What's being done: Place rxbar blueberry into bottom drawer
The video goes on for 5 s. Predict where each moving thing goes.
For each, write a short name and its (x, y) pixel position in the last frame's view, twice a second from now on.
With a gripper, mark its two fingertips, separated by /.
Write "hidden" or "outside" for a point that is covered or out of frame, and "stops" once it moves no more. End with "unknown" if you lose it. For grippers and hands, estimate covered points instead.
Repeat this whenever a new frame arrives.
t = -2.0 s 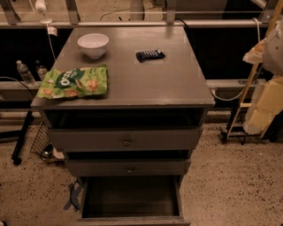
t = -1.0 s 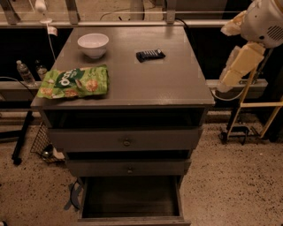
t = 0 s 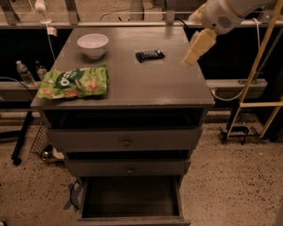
robot gripper with yellow padded fingers: (184, 64)/(189, 19) (168, 62)/(178, 20) (153, 60)/(167, 22) (143, 59)/(161, 24) (147, 59)/(165, 27) (149, 60)/(167, 29) (147, 60)/(166, 30) (144, 59)/(162, 33) (141, 60)/(159, 35) (138, 61)/(157, 37) (137, 60)/(155, 38)

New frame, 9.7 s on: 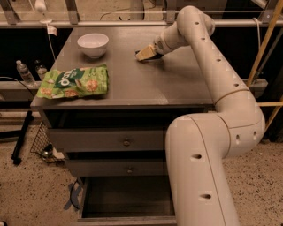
dark blue rxbar blueberry snack bar: (149, 55) (149, 55) (155, 50) (162, 45) (165, 45) (170, 41) (172, 40) (171, 45) (167, 58) (163, 69) (160, 81)
robot gripper with yellow padded fingers: (137, 59)/(153, 42) (137, 59)/(153, 42) (146, 47)/(153, 37) (156, 35)/(155, 31) (162, 32)/(160, 28) (165, 28)/(162, 24) (169, 26)/(166, 21) (169, 30)/(166, 25) (164, 43)/(161, 39) (160, 54)/(157, 50) (153, 68)/(151, 64)

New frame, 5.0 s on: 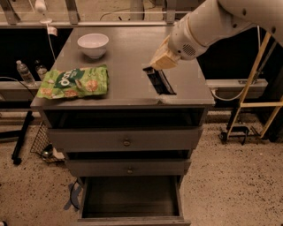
dark blue rxbar blueberry snack bar: (160, 81) (149, 96) (144, 114) (150, 122) (152, 130) (152, 138) (152, 145) (153, 159) (154, 167) (156, 170) (157, 176)
robot gripper with yellow padded fingers: (153, 68)/(151, 64) (141, 84)/(138, 80) (135, 103)/(132, 100) (139, 112)/(137, 109) (142, 121)/(140, 117) (144, 129)/(142, 126) (146, 138)/(145, 135) (148, 154)/(147, 151) (149, 162)/(149, 159) (152, 166)/(151, 163) (154, 173)/(153, 170)

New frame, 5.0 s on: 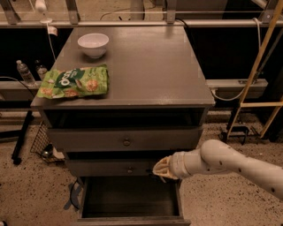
dark blue rxbar blueberry snack bar: (157, 176) (156, 183) (155, 187) (154, 189) (153, 190) (152, 192) (150, 193) (149, 194) (149, 195) (149, 196) (150, 201)
robot gripper with yellow padded fingers: (154, 173)/(153, 170) (153, 179)/(152, 177) (152, 184)/(151, 181) (151, 186)/(151, 183) (150, 187)/(150, 184) (149, 188)/(149, 186) (148, 190)/(148, 187) (148, 191)/(147, 189) (147, 193)/(147, 190) (147, 194)/(147, 191) (149, 203)/(149, 183)

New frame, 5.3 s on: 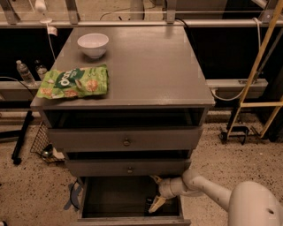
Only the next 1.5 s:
robot gripper with yellow padded fingers: (150, 211)/(151, 176) (151, 213)/(152, 176) (157, 215)/(158, 177) (161, 217)/(164, 179)

